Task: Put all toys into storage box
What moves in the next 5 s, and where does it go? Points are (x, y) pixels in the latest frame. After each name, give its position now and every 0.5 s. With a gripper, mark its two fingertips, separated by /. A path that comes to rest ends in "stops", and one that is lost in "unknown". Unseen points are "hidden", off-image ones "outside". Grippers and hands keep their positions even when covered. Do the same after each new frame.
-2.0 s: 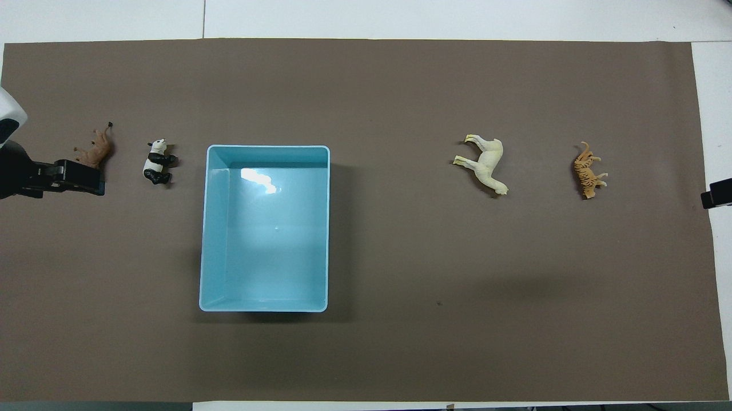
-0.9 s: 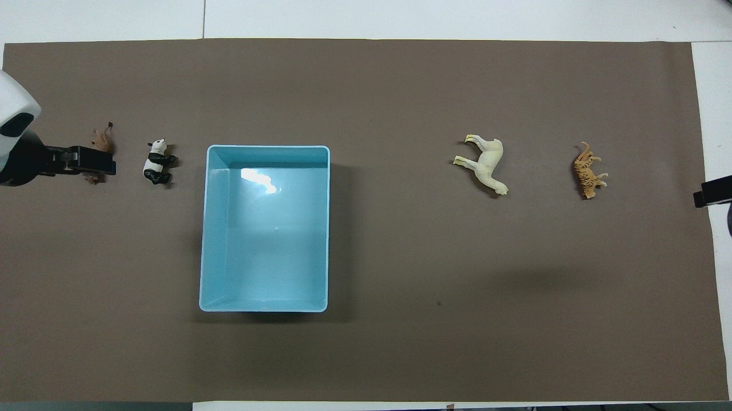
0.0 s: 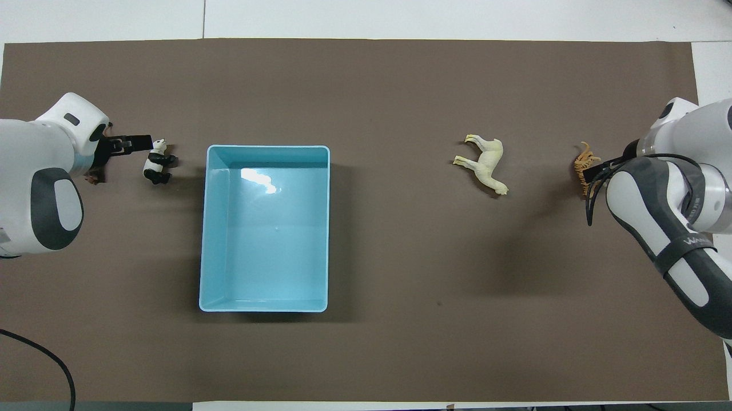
panda toy: (158, 163) (158, 163) (158, 163) (154, 160) (141, 137) (180, 142) (286, 220) (308, 243) hidden hidden (308, 247)
orange tiger toy: (588, 171) (588, 171) (587, 171) (594, 168) (637, 148) (681, 146) (657, 146) (542, 153) hidden hidden (255, 191)
robot's left gripper: (142, 140)/(98, 146) (162, 157)/(121, 162) (167, 163)/(129, 167) (157, 163)/(141, 165) (137, 140)/(119, 142) (185, 143)/(163, 146) (245, 180)/(196, 189) (132, 135)/(82, 141) (77, 136)/(28, 129) (87, 151)/(45, 135) (96, 157)/(56, 140)
robot's right gripper: (627, 165)/(587, 176) (609, 167)/(572, 177) (592, 171)/(566, 178) (587, 173)/(574, 176) (633, 149)/(617, 153) (682, 146)/(663, 149) (673, 145)/(654, 149) (494, 161)/(474, 161) (324, 193)/(305, 192) (277, 201)/(252, 196) (361, 188)/(312, 172)

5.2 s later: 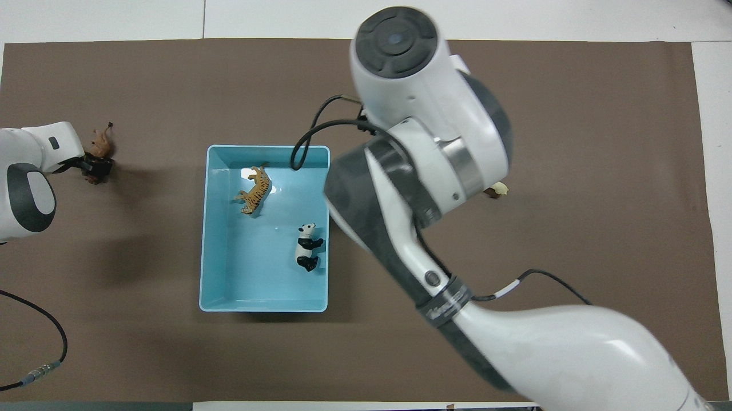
brown lion toy: (98, 155) (93, 153) (70, 123) (194, 163) (300, 219) (297, 218) hidden hidden hidden (302, 218) (302, 218)
orange tiger toy: (255, 191) (255, 191) (255, 191) (249, 192) (241, 194) (241, 193) hidden hidden (246, 182) stops
cream llama toy: (485, 163) (485, 163) (485, 163) (486, 165) (487, 161) (485, 148) hidden hidden (269, 205) stops
robot's left gripper: (99, 159)/(60, 143) (97, 156)/(80, 149) (79, 126)/(60, 121) (201, 149)/(176, 150) (234, 169)/(182, 174) (129, 146)/(73, 154) (86, 184)/(21, 191) (91, 191)/(28, 198) (96, 193)/(33, 200) (102, 199)/(40, 204) (106, 200)/(45, 203)
robot's right gripper: (432, 153)/(384, 135) (504, 145)/(464, 129) (506, 161)/(468, 147) (506, 166)/(470, 151) (497, 166)/(481, 160) (442, 146)/(420, 138) (282, 191)/(260, 186) (295, 199)/(247, 183) (494, 128)/(436, 107) (706, 101)/(643, 106) (718, 165)/(656, 171)

